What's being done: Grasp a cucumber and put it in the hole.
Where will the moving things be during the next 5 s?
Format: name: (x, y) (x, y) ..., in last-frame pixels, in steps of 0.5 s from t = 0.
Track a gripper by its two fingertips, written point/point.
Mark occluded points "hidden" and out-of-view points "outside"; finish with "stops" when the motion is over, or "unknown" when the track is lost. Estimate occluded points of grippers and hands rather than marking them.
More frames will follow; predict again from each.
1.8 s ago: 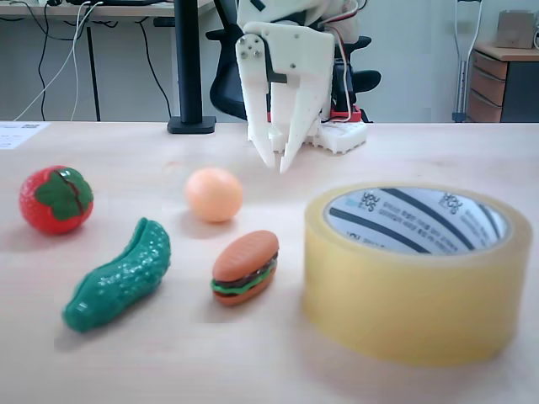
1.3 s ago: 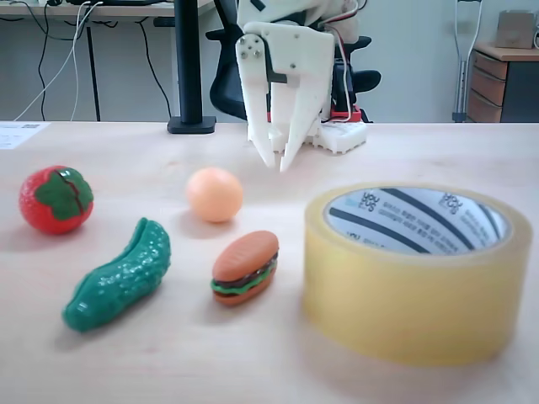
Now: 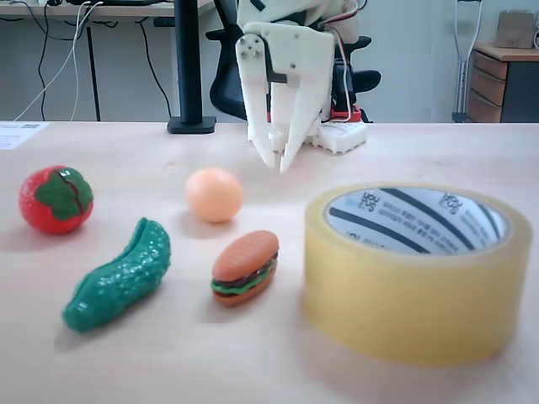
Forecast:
white robot gripper: (271, 166)/(283, 171) (268, 153)/(280, 157) (263, 130)/(275, 135) (217, 32)/(232, 37) (168, 131)/(184, 138) (167, 205)/(184, 212) (91, 183)/(176, 239) (15, 161)/(168, 266) (0, 170)/(173, 286) (7, 205)/(177, 299) (30, 257)/(173, 301)

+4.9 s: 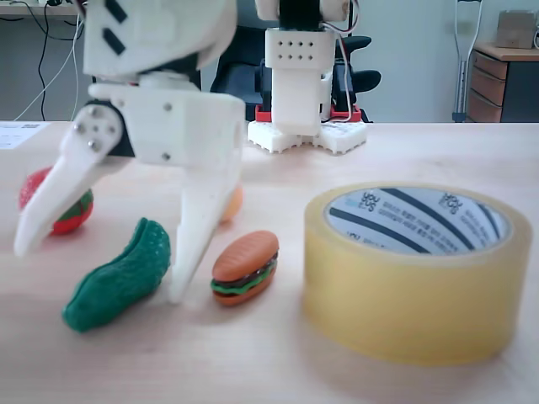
green toy cucumber: (120, 279) (126, 259) (131, 239) (93, 103) (203, 16) (451, 2) (436, 85) (422, 168) (408, 251) (403, 255) (402, 256)
white robot gripper: (20, 254)/(174, 302) (68, 267)/(167, 297) (117, 279)/(160, 291) (95, 158)/(136, 160) (198, 78)/(236, 82) (488, 38)/(523, 37) (388, 47)/(495, 82) (287, 55)/(467, 126) (186, 64)/(440, 171) (184, 85)/(426, 172) (215, 90)/(313, 92)

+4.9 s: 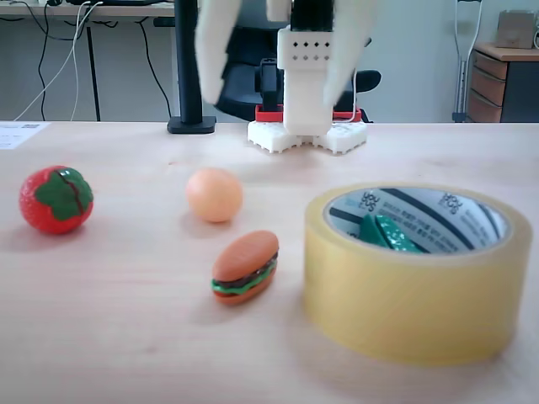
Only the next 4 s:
white robot gripper: (211, 102)/(329, 104) (228, 40)/(250, 44) (275, 69)/(289, 72) (279, 110)/(291, 114) (282, 151)/(294, 156) (282, 160)/(293, 165) (281, 169)/(293, 173) stops

